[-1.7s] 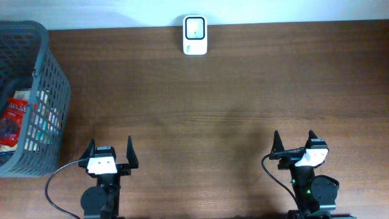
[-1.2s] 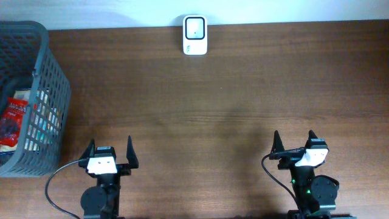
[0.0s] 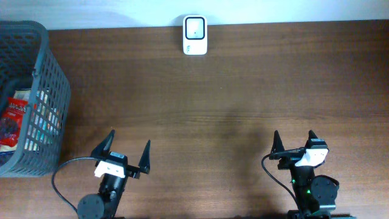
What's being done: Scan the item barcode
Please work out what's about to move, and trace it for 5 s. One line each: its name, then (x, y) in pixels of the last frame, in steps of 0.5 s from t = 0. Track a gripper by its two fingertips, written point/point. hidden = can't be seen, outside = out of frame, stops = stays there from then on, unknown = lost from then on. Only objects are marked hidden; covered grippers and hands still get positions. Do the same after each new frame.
red snack bag: (12, 122) (12, 122) hidden (12, 122) (12, 122) (12, 122) (12, 122) (12, 122) (12, 122) (86, 115) (149, 109)
left gripper: (113, 130)/(150, 140) (77, 99)/(125, 103) (0, 52)/(40, 68) (0, 76)/(24, 94) outside outside (9, 100)/(23, 109) (15, 100)/(24, 106) (17, 102)/(26, 108) (48, 49)/(78, 55) (81, 6)/(126, 15)

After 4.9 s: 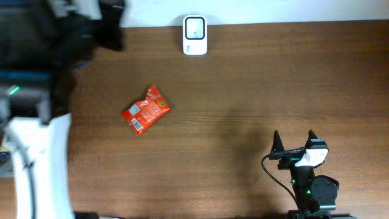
red snack bag: (146, 110) (162, 107) (179, 103) (195, 100) stops
pale yellow snack bag: (18, 120) (18, 120) (18, 120) (18, 120) (18, 120) (20, 118) (33, 107) (60, 89) (88, 71) (180, 78) (229, 83)
left gripper: (73, 6)/(120, 12) (113, 8)/(151, 25) (154, 10)/(181, 38) (194, 12)/(211, 51) (12, 46)/(30, 57) (16, 92)/(26, 102) (31, 89)/(38, 102) (62, 83)/(64, 96) (93, 78)/(91, 90) (182, 78)/(182, 90) outside

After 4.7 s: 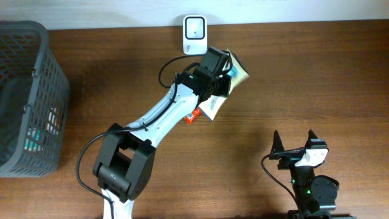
pale yellow snack bag: (223, 84) (232, 82) (236, 81) (236, 81) (236, 81) (236, 81) (238, 81) stops
small orange pack: (52, 120) (52, 120) (52, 120) (52, 120) (23, 98) hidden (157, 91) (165, 99) stops
left gripper: (224, 79)/(225, 91) outside (24, 113)/(27, 129) (32, 113)/(35, 128) (15, 91)/(17, 106) outside (161, 77)/(173, 75) (181, 73)/(195, 72) outside (18, 116)/(27, 128) outside

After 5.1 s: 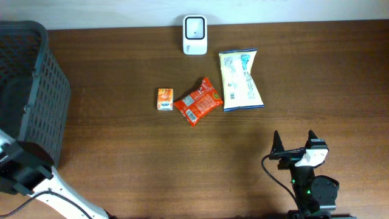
red snack bag: (198, 102) (198, 102) (198, 102) (198, 102) (198, 102) (198, 102) (198, 102) (198, 102) (198, 101) (198, 106) (203, 117)
left gripper: outside (54, 24)/(74, 38) (185, 76)/(193, 87) (166, 59)/(168, 84) (148, 94)/(153, 117) (145, 117)/(154, 137) stops
right gripper: (276, 130)/(311, 130) (276, 130)/(311, 130) (276, 130)/(311, 130) (276, 130)/(311, 130) (274, 130)/(308, 128) (271, 129)/(303, 123) (258, 125)/(287, 107) (201, 93)/(204, 86) (202, 104)/(207, 91) (205, 105)/(207, 93) (207, 108)/(206, 96)

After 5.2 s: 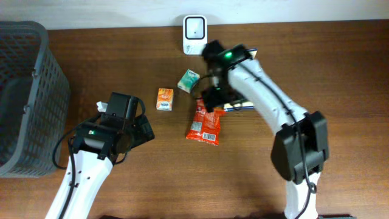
red snack bag: (205, 122) (233, 111) (256, 110) (248, 118) (221, 111) (206, 107) (213, 111) (202, 55) (198, 60) (197, 64) (194, 30)
right gripper: (208, 109)/(205, 97) (232, 111)/(233, 100) (247, 107)/(251, 101) (242, 108)/(247, 104) (220, 105)/(223, 100) (218, 103)/(219, 94) (209, 118)/(218, 113) (198, 59)/(205, 56) (194, 59)/(200, 57) (195, 67)/(201, 65) (191, 29)/(198, 28)

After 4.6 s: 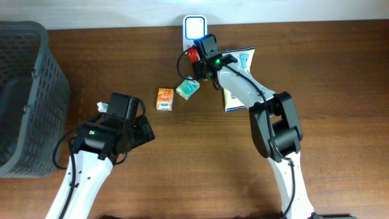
red snack bag: (197, 63) (194, 21) (257, 28) (358, 84) (378, 95) stops
pale yellow snack bag: (240, 80) (240, 80) (240, 80) (240, 80) (238, 80) (245, 77) (221, 86) (275, 99) (287, 102) (305, 92) (286, 98)
right gripper: (195, 68)/(201, 66) (190, 19)/(198, 18) (219, 16)/(226, 15) outside (245, 84)/(249, 73) (245, 82)/(251, 77) (224, 88)/(230, 83) (286, 97)/(293, 85) (285, 93)/(292, 83) (287, 94)/(293, 86) (278, 89)/(280, 77)

